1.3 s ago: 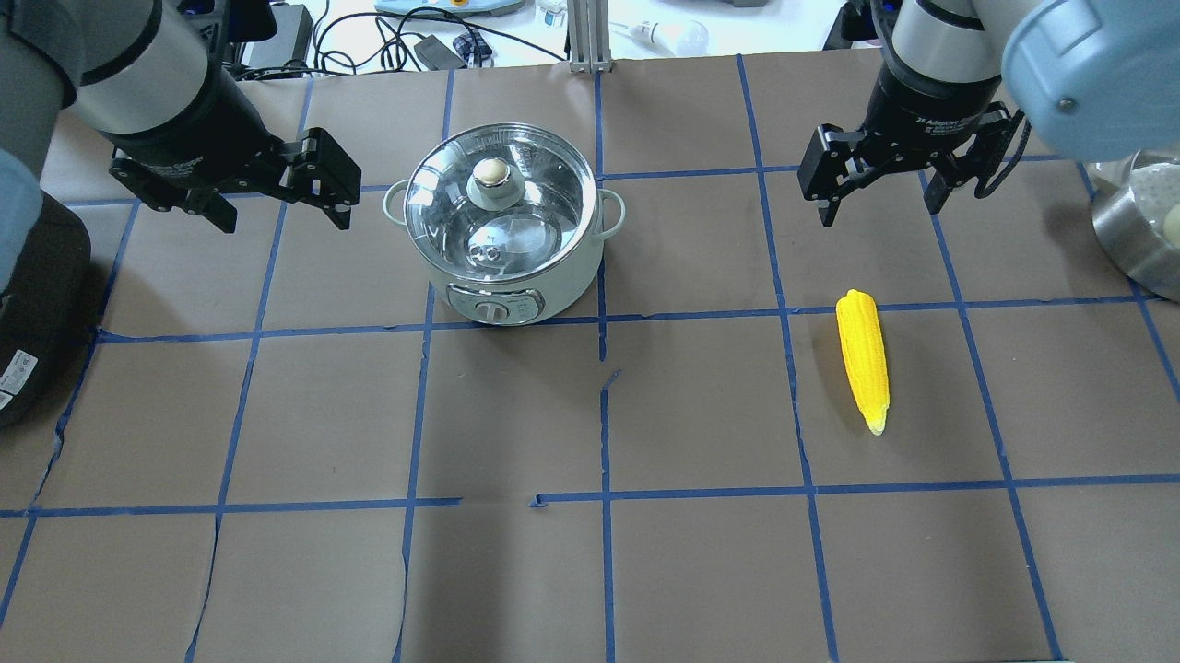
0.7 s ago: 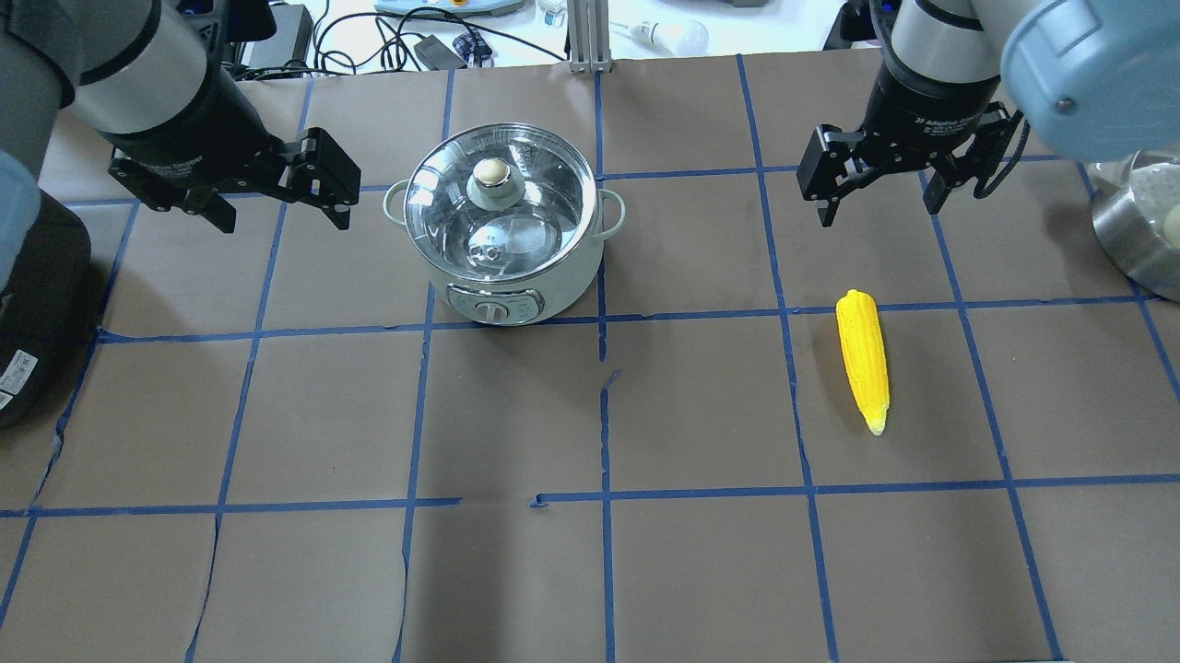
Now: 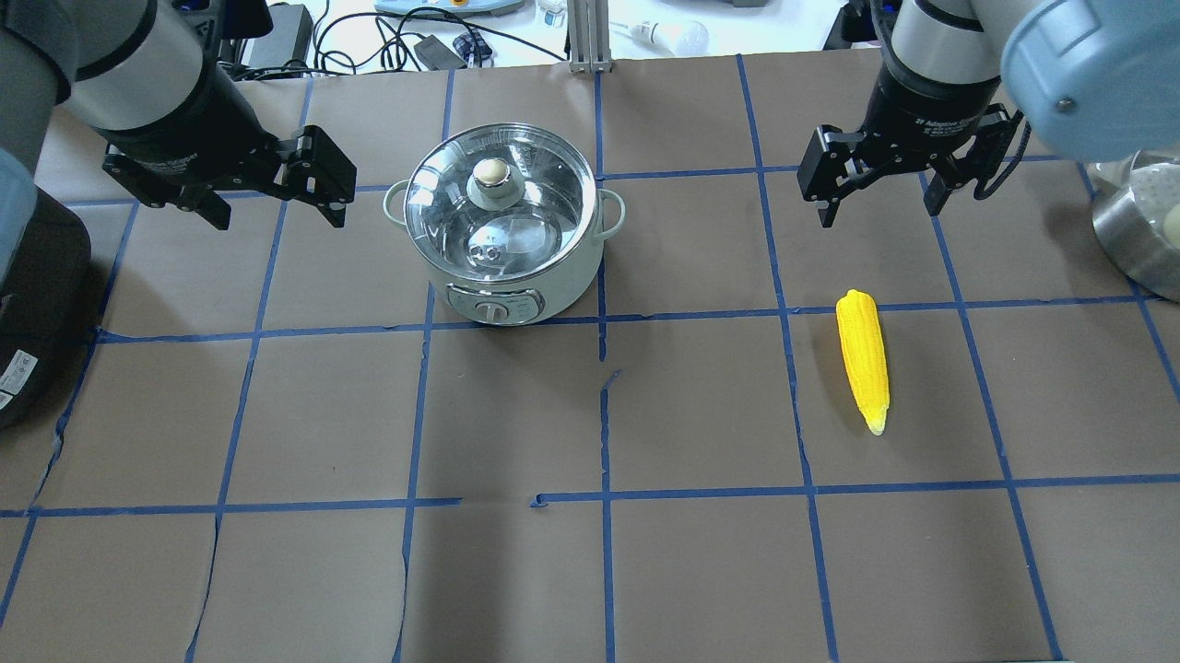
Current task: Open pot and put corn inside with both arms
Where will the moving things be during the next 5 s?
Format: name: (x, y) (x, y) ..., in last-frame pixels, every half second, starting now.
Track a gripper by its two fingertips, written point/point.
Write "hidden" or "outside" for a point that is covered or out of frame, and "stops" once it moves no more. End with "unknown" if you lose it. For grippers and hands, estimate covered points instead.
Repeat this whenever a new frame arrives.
glass pot lid: (501, 201) (501, 201) (501, 201) (501, 201) (501, 201) (501, 201) (501, 201) (503, 201) (498, 189) (431, 161) (315, 174)
yellow corn cob: (863, 359) (863, 359) (863, 359) (863, 359) (863, 359) (863, 359) (863, 359) (863, 359) (862, 359) (856, 358) (853, 332)
robot's left gripper: (234, 221)/(338, 218) (228, 210)/(333, 208) (223, 193)/(328, 188) (255, 146)/(351, 138) (332, 117)/(415, 110) (416, 136)/(490, 130) (448, 159)/(519, 156) (466, 177)/(532, 176) (477, 172)/(515, 172) (423, 128)/(463, 126) (286, 148)/(327, 146)
robot's right gripper: (828, 220)/(925, 210) (827, 222)/(924, 211) (819, 219)/(917, 211) (797, 220)/(894, 218) (812, 218)/(906, 219) (842, 232)/(925, 241) (825, 306)/(899, 313) (820, 339)/(890, 343) (815, 354)/(883, 358) (816, 349)/(878, 352) (833, 330)/(865, 332)

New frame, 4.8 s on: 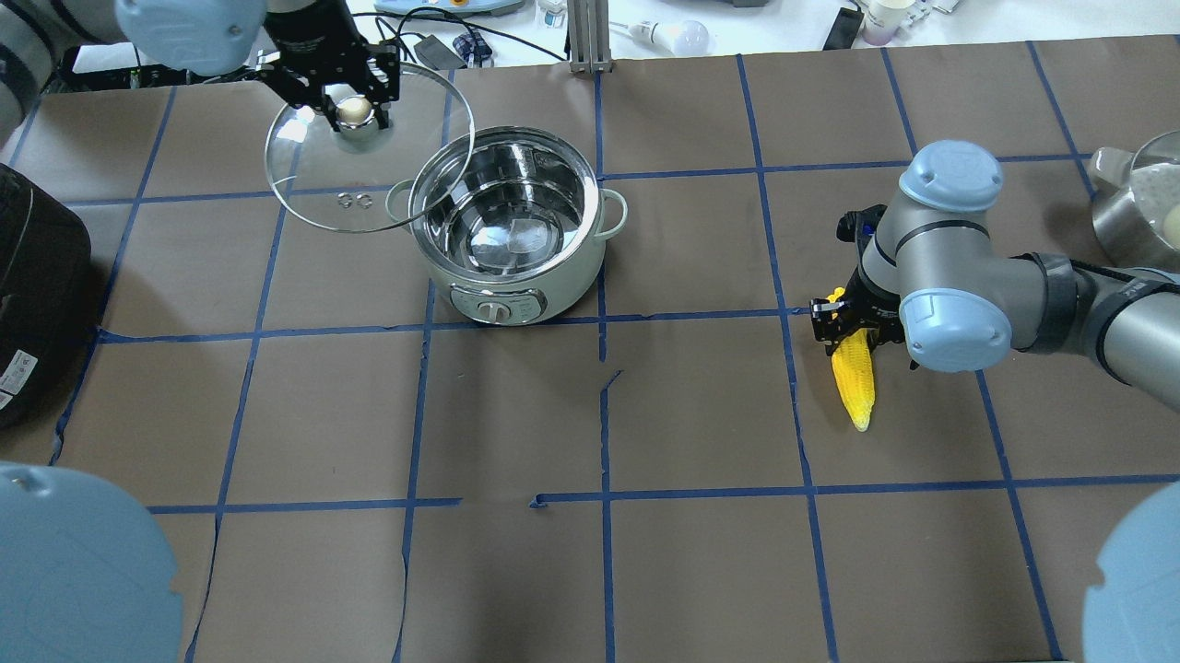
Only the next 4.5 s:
glass pot lid: (369, 147) (265, 217) (243, 286) (253, 321) (258, 326) (262, 330) stops
yellow corn cob: (850, 357) (832, 280) (732, 211) (639, 189) (595, 196) (550, 202) (520, 208) (515, 213) (511, 217) (507, 221)
robot's left gripper: (345, 126)/(385, 123) (229, 197)/(269, 195) (206, 273)/(241, 271) (235, 318)/(268, 315) (239, 321)/(272, 319) (194, 302)/(258, 300) (158, 247)/(230, 245) (217, 180)/(308, 171) (273, 198)/(372, 189) (266, 216)/(368, 207)
robot's right gripper: (830, 349)/(864, 350) (826, 275)/(859, 277) (729, 185)/(758, 187) (589, 168)/(616, 169) (530, 170)/(556, 170) (509, 174)/(534, 174) (490, 166)/(552, 166) (537, 151)/(615, 152) (699, 162)/(786, 162) (762, 210)/(855, 204)

